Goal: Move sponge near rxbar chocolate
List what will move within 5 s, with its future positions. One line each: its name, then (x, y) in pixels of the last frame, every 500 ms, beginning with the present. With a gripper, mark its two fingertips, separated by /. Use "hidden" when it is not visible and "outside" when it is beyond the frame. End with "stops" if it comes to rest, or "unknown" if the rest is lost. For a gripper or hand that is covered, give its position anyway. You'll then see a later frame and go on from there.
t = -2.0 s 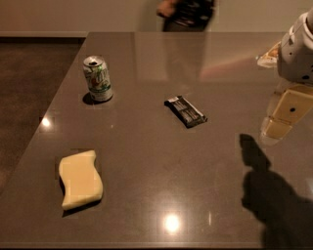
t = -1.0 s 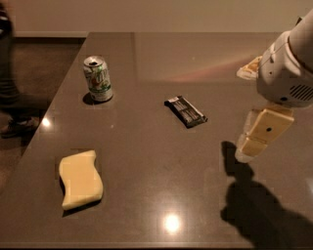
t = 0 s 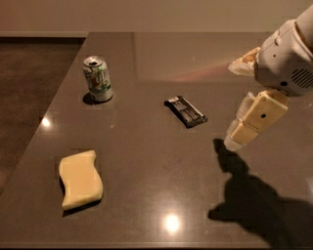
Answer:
robot gripper: (230, 146)/(229, 67) (216, 141)/(215, 64) (199, 150)/(196, 72) (180, 163)/(175, 82) (163, 173)/(157, 93) (150, 174)/(149, 97) (141, 170)/(144, 98) (129, 171)/(135, 102) (116, 173)/(124, 107) (94, 181)/(105, 116) (79, 188)/(92, 124)

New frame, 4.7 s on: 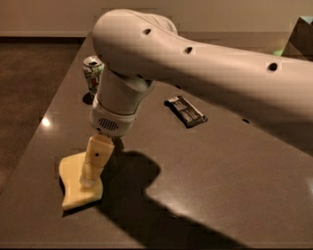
yellow sponge: (81, 180) (81, 180) (81, 180) (78, 178) (79, 178) (84, 181) (104, 176) (121, 171) (125, 168) (140, 154) (157, 142)
robot gripper: (87, 184)/(98, 120) (76, 191)/(89, 126) (68, 201)/(82, 137) (64, 202)/(77, 150) (66, 197)/(77, 161) (76, 188)/(83, 169) (98, 179)/(103, 163) (116, 171)/(121, 157) (120, 168)/(125, 154) (136, 153)/(141, 140) (154, 140)/(158, 128)

